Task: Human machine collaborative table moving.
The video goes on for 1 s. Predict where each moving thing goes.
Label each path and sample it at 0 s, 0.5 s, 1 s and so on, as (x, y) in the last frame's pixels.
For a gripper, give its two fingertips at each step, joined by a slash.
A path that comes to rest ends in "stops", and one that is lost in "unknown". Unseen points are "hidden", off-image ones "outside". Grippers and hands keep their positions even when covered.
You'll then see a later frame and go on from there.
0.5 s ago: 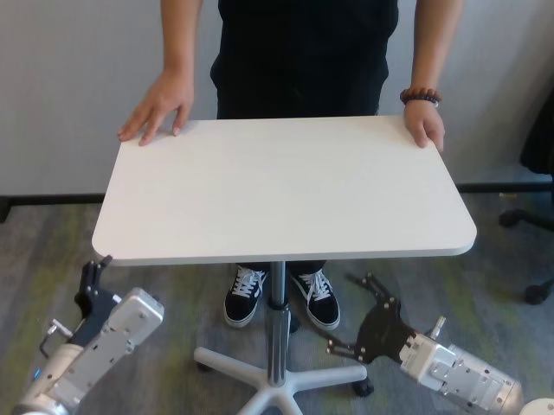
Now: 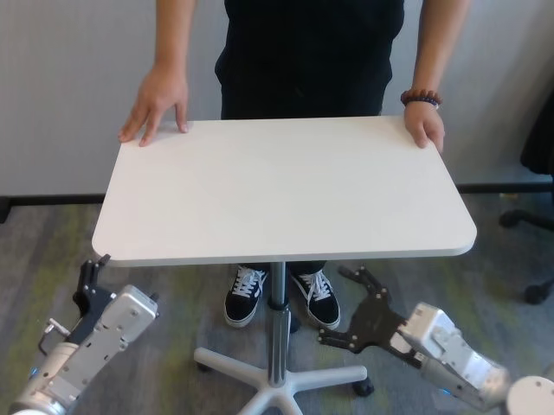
robot's right gripper: (306, 323)/(335, 276) (298, 314)/(328, 269) (297, 321)/(330, 274)

